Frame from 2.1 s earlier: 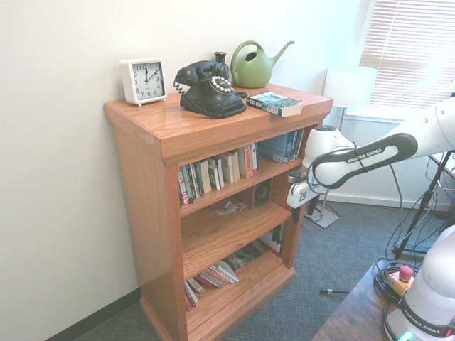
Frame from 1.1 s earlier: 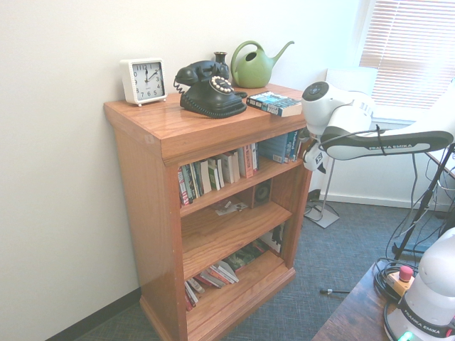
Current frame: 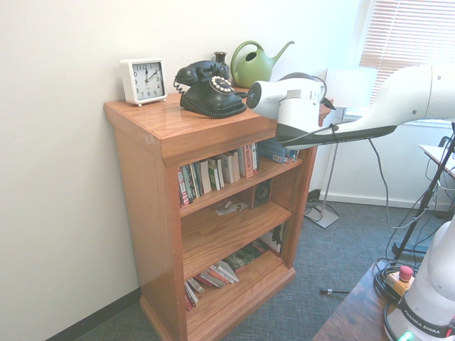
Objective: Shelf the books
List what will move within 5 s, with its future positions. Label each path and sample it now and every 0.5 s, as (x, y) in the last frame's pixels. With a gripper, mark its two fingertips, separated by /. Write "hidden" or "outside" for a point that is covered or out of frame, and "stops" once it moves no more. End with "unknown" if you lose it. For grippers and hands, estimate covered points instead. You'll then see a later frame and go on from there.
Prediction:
blue paperback book: hidden (274, 104) (274, 104) (274, 103) (274, 103) (275, 102) (279, 101) (295, 95) (307, 96) (307, 118) (308, 141)
robot gripper: (335, 109)/(328, 131) (315, 104)/(309, 129) (309, 102)/(302, 129) (303, 95)/(296, 121) (298, 91)/(291, 115) (298, 97)/(293, 113) (301, 102)/(298, 111) (316, 103)/(312, 111) (327, 108)/(323, 114) (324, 128)/(319, 133) (320, 148)/(315, 152)

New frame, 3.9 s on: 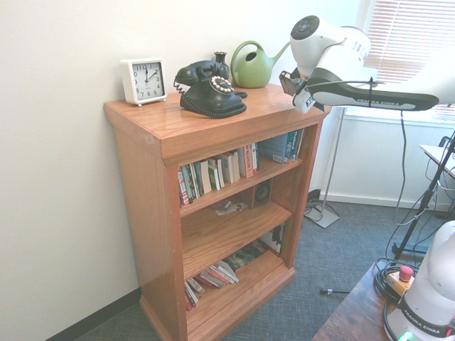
blue paperback book: (307, 91) (307, 114) (308, 137) (306, 155) (294, 155) (282, 155) (273, 155) stops
robot gripper: (328, 104)/(323, 110) (324, 124)/(320, 129) (321, 144)/(316, 148) (316, 160)/(310, 163) (304, 160)/(298, 164) (292, 160)/(286, 164) (282, 160)/(276, 164) (281, 160)/(275, 164) (276, 158)/(271, 162) stops

